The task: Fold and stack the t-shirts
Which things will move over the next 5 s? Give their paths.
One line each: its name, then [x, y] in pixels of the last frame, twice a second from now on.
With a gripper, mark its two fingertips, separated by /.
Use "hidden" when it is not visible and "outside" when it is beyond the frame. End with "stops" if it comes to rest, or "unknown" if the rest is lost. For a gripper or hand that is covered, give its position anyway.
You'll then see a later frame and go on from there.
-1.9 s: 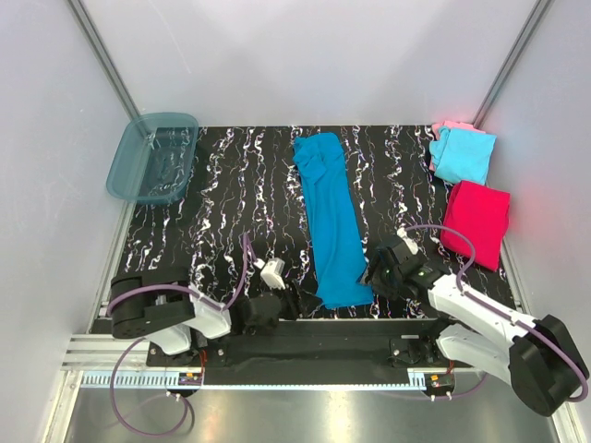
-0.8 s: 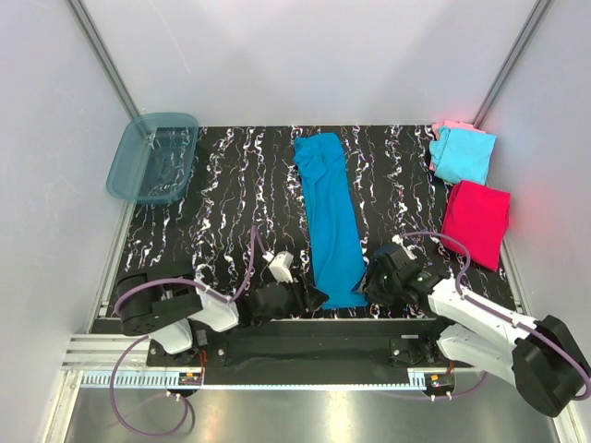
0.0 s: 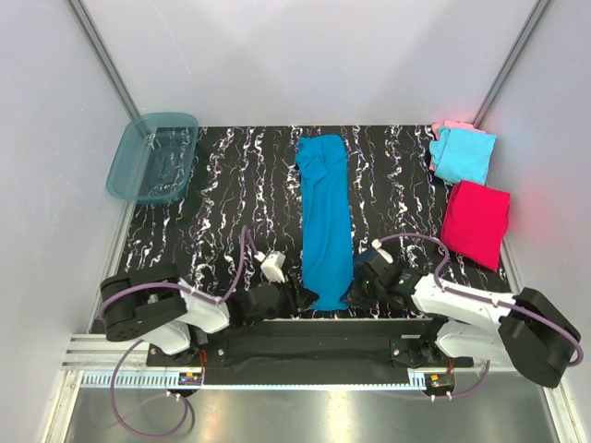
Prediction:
dark blue t-shirt: [325, 221] [323, 222] [322, 222] [322, 222] [322, 222] [321, 217] [322, 208] [322, 205] stops
robot's left gripper: [311, 297]/[320, 297] [301, 296]/[301, 296] [298, 297]/[311, 296] [307, 300]/[307, 300] [318, 296]/[318, 296] [306, 287]/[306, 287] [306, 258]/[306, 258] [309, 244]/[309, 244] [307, 227]/[307, 227] [301, 224]/[316, 223] [291, 223]/[309, 222]
robot's right gripper: [341, 299]/[344, 301] [338, 301]/[338, 301] [340, 301]/[340, 301] [340, 301]/[340, 301] [339, 291]/[339, 291] [342, 272]/[342, 272] [350, 251]/[350, 251] [349, 237]/[349, 237] [344, 218]/[344, 218] [345, 215]/[353, 220] [346, 205]/[358, 213]

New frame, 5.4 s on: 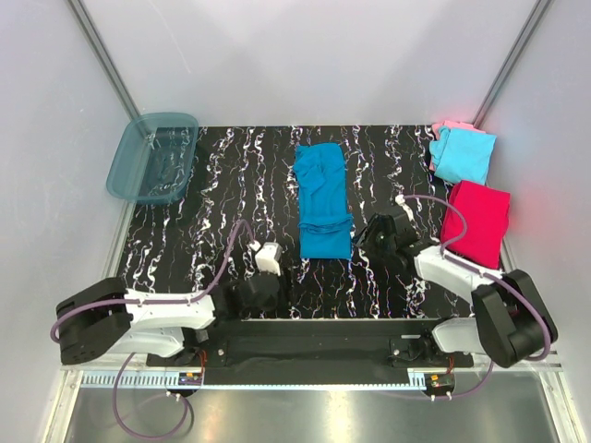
robot's left gripper: [290, 286]/[307, 288] [298, 306]/[315, 311] [303, 307]/[320, 312] [303, 309]/[320, 315] [304, 308]/[321, 314] [304, 306]/[321, 312] [297, 307]/[314, 312] [274, 293]/[301, 296] [276, 268]/[301, 269] [305, 260]/[320, 258] [307, 259]/[322, 257]
robot's right gripper: [353, 239]/[362, 246] [344, 225]/[352, 230] [343, 226]/[349, 230] [336, 213]/[342, 216] [335, 216]/[341, 219] [324, 216]/[328, 218] [315, 190]/[318, 192] [332, 211]/[340, 215] [354, 238]/[370, 246] [352, 254]/[366, 263] [339, 241]/[349, 251]

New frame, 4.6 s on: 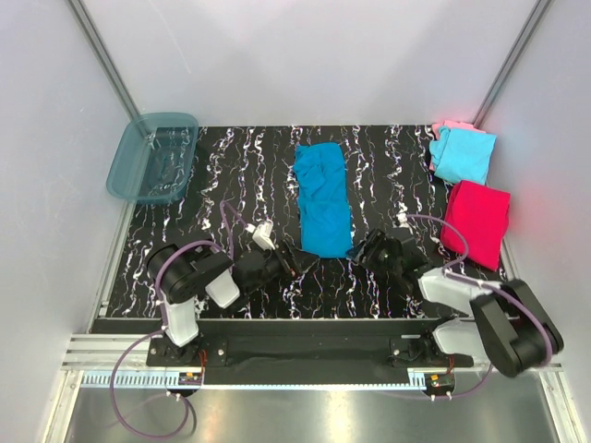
dark blue t-shirt: [323, 200] [323, 200] [324, 200] [325, 200] [325, 199] [325, 199] [324, 200] [320, 208] [313, 224] [307, 224] [307, 216]
robot's left gripper: [306, 260]/[321, 258] [308, 258]/[322, 256] [317, 255]/[323, 254] [305, 253]/[322, 251] [314, 247]/[324, 246] [310, 251]/[319, 250] [314, 250]/[319, 249] [313, 258]/[313, 258] [314, 288]/[314, 288] [299, 275]/[299, 275] [283, 235]/[283, 235]
robot's right gripper: [347, 252]/[360, 261] [339, 241]/[349, 251] [345, 247]/[352, 254] [345, 249]/[353, 256] [346, 249]/[353, 256] [343, 245]/[351, 252] [344, 246]/[351, 252] [346, 252]/[346, 252] [342, 267]/[342, 267] [333, 254]/[333, 254] [322, 221]/[322, 221]

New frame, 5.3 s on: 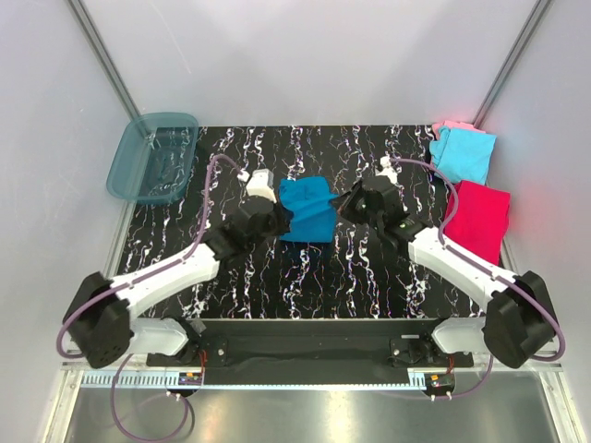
dark blue t-shirt: [307, 210] [310, 209] [307, 200] [307, 193] [307, 193] [307, 193] [306, 194] [304, 191] [303, 187] stops
robot's left gripper: [292, 214]/[292, 214] [294, 200]/[294, 200] [291, 181]/[291, 181] [271, 167]/[297, 163] [268, 193]/[294, 189] [281, 179]/[307, 176] [283, 174]/[307, 169] [288, 171]/[310, 165] [275, 166]/[299, 160] [260, 221]/[284, 214] [273, 252]/[297, 249]
robot's right gripper: [333, 200]/[333, 200] [331, 190]/[331, 190] [326, 173]/[326, 173] [325, 162]/[333, 170] [325, 159]/[335, 166] [316, 165]/[325, 171] [317, 164]/[325, 170] [314, 166]/[321, 172] [320, 141]/[331, 149] [348, 182]/[364, 192] [341, 212]/[356, 224]

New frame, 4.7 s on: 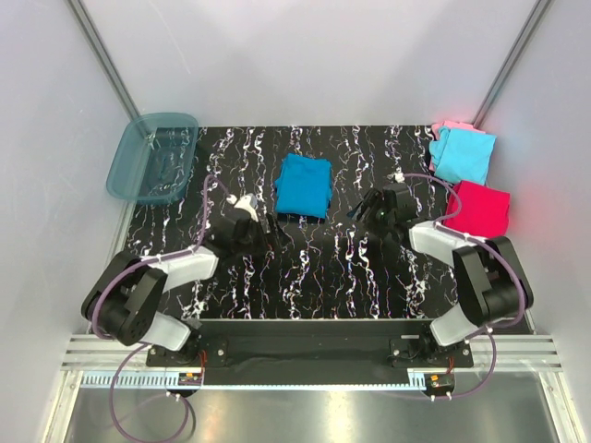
dark blue t-shirt: [304, 186] [304, 186] [302, 186] [290, 179] [290, 180] [337, 174] [403, 170] [431, 142] [456, 124] [467, 99] [472, 104]
robot's left gripper: [268, 244]/[291, 239] [277, 259]/[302, 259] [268, 274]/[294, 275] [265, 272]/[291, 274] [258, 271]/[283, 273] [257, 276]/[282, 278] [257, 277]/[283, 280] [259, 277]/[284, 281] [260, 281]/[285, 285] [266, 282]/[290, 286] [255, 286]/[278, 290]
robot's right gripper: [348, 213]/[364, 225] [333, 202]/[347, 214] [316, 184]/[327, 197] [297, 180]/[308, 191] [304, 189]/[304, 190] [341, 163]/[341, 163] [411, 161]/[411, 161] [436, 115]/[436, 115] [473, 104]/[473, 104] [481, 64]/[481, 64] [490, 77]/[490, 77]

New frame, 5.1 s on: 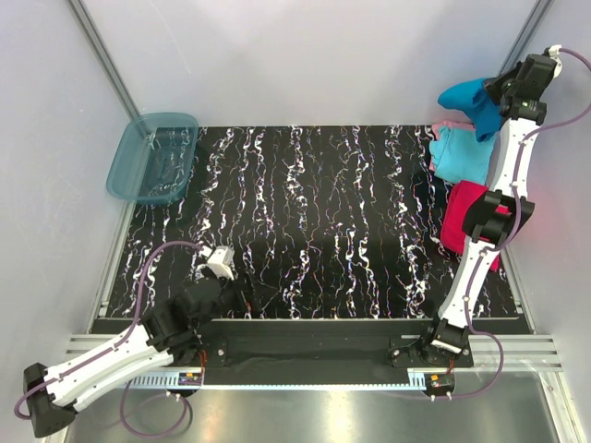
dark blue t-shirt: [473, 105] [475, 111] [459, 129] [461, 138] [466, 133] [468, 119] [468, 128] [472, 144] [476, 160] [474, 157] [468, 122]
robot's right gripper: [488, 80]/[488, 81] [491, 89]/[491, 89] [474, 118]/[474, 118] [470, 148]/[470, 149] [485, 121]/[485, 121] [484, 91]/[484, 91] [485, 96]/[486, 96] [511, 92]/[511, 92] [495, 137]/[495, 137] [478, 132]/[478, 133] [484, 95]/[484, 95]

